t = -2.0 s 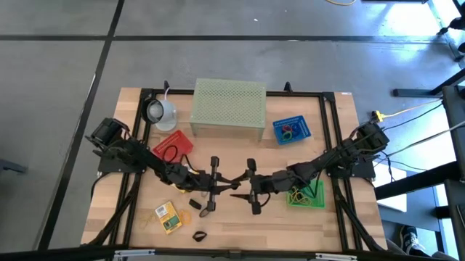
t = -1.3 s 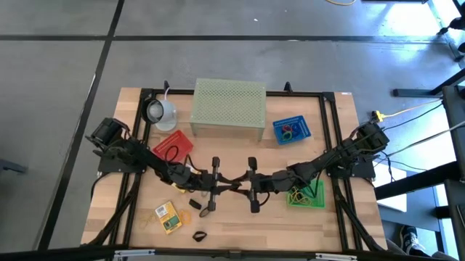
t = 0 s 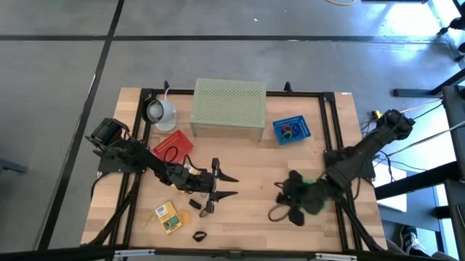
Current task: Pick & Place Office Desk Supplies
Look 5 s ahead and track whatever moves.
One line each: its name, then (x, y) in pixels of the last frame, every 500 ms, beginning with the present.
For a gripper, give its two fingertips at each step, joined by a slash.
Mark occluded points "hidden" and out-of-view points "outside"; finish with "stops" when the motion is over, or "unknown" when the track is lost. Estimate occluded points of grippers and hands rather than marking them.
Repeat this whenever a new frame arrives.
silver carabiner: (204, 192) (204, 192) (204, 192) (204, 192) (204, 192) hidden hidden hidden hidden hidden (236, 188)
robot's left gripper: (238, 182)/(238, 193) (238, 182)/(237, 193) (238, 182)/(237, 193) (238, 183)/(237, 193) (237, 189)/(236, 198) (217, 199)/(216, 207) (208, 197)/(207, 205) (203, 189)/(202, 198) (203, 191)/(203, 200) (202, 197)/(201, 199) (220, 196)/(220, 196)
robot's right gripper: (277, 202)/(277, 201) (303, 191)/(303, 191) (306, 190)/(307, 189) (304, 192)/(308, 187) (305, 198)/(310, 191) (287, 192)/(290, 184) (283, 181)/(286, 173) (283, 181)/(286, 173) (283, 181)/(286, 173) (283, 181)/(286, 173) (282, 177)/(286, 169)

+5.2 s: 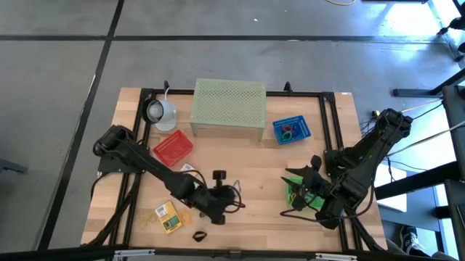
silver carabiner: (236, 188) (246, 204) (249, 214) (249, 219) (247, 221) (241, 220) (236, 219) (246, 214) (250, 212) (251, 207) (251, 199)
robot's left gripper: (234, 197)/(234, 197) (249, 217)/(249, 217) (248, 220)/(248, 220) (249, 218)/(249, 218) (243, 215)/(243, 216) (240, 220)/(240, 220) (233, 227)/(233, 227) (245, 221)/(245, 221) (249, 219)/(249, 220) (250, 215)/(250, 215) (251, 213)/(250, 215)
robot's right gripper: (282, 177)/(286, 169) (267, 194)/(269, 186) (250, 205)/(250, 196) (250, 220)/(247, 211) (251, 222)/(248, 213) (251, 220)/(249, 211) (251, 216)/(248, 207) (249, 217)/(247, 208) (248, 216)/(246, 207) (246, 211)/(245, 208) (245, 207)/(245, 207)

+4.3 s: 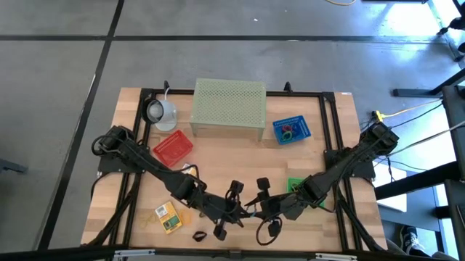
silver carabiner: (251, 210) (251, 202) (251, 194) hidden hidden hidden hidden hidden hidden hidden hidden
robot's left gripper: (250, 215)/(250, 216) (250, 216)/(250, 216) (245, 208)/(244, 215) (232, 208)/(232, 216) (231, 210)/(230, 217) (210, 207)/(210, 213) (205, 211)/(206, 221) (205, 209)/(206, 218) (204, 209)/(204, 214) (214, 206)/(214, 206) (238, 210)/(238, 210)
robot's right gripper: (246, 214)/(245, 206) (246, 210)/(245, 209) (252, 195)/(252, 195) (293, 187)/(293, 187) (302, 188)/(302, 188) (300, 192)/(302, 189) (299, 195)/(304, 189) (306, 203)/(311, 196) (309, 203)/(312, 198) (299, 199)/(302, 194) (267, 180)/(270, 174)

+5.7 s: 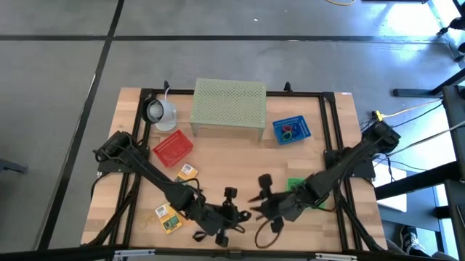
black carabiner: (244, 216) (246, 230) (247, 229) (246, 228) (244, 224) (241, 221) (240, 219) (241, 213) (241, 210) (240, 208) (237, 207)
robot's left gripper: (248, 218)/(248, 218) (250, 231)/(250, 231) (249, 232)/(249, 232) (251, 228)/(251, 228) (250, 227)/(250, 227) (244, 223)/(244, 224) (242, 222)/(242, 222) (244, 213)/(244, 213) (245, 210)/(245, 210) stops
robot's right gripper: (250, 207)/(248, 201) (251, 224)/(248, 218) (252, 230)/(249, 224) (251, 230)/(248, 224) (249, 226)/(247, 219) (247, 222)/(244, 215) (245, 219)/(242, 210) (245, 222)/(241, 208) (241, 214)/(239, 204) (240, 208)/(240, 207) (241, 206)/(241, 206)

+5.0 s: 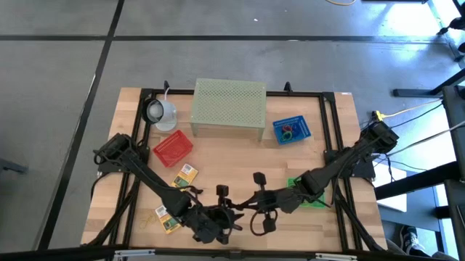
robot's left gripper: (245, 206)/(245, 213) (242, 201)/(243, 208) (241, 200)/(241, 207) (229, 200)/(229, 207) (202, 199)/(203, 206) (195, 197)/(196, 203) (196, 190)/(196, 196) (195, 185)/(195, 191) (196, 191)/(196, 191) (217, 210)/(217, 210) (227, 201)/(227, 201)
robot's right gripper: (241, 206)/(241, 206) (261, 200)/(261, 200) (301, 185)/(301, 185) (303, 188)/(304, 188) (303, 191)/(304, 191) (300, 190)/(303, 188) (298, 192)/(304, 185) (298, 192)/(304, 185) (298, 193)/(304, 185) (296, 196)/(301, 187) (278, 190)/(283, 180)

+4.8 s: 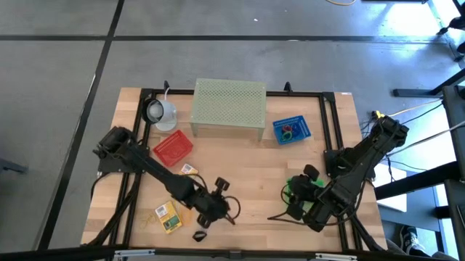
black rolled strap: hidden hidden (228, 184) (230, 191) (231, 199) (234, 199) (236, 200) (241, 199) (256, 194) hidden hidden
robot's left gripper: (226, 206)/(226, 206) (227, 194)/(227, 194) (227, 183)/(227, 183) (225, 189)/(225, 189) (229, 197)/(229, 197) (239, 202)/(239, 202) (239, 201)/(239, 201) (239, 201)/(239, 203) (237, 199)/(236, 205) stops
robot's right gripper: (283, 192)/(288, 182) (273, 179)/(279, 170) (267, 167)/(274, 158) (252, 190)/(255, 179) (237, 201)/(238, 190) (236, 205)/(236, 193) (236, 202)/(236, 196) (237, 203)/(237, 202) (265, 204)/(265, 203) (305, 199)/(305, 199) (314, 194)/(314, 194)

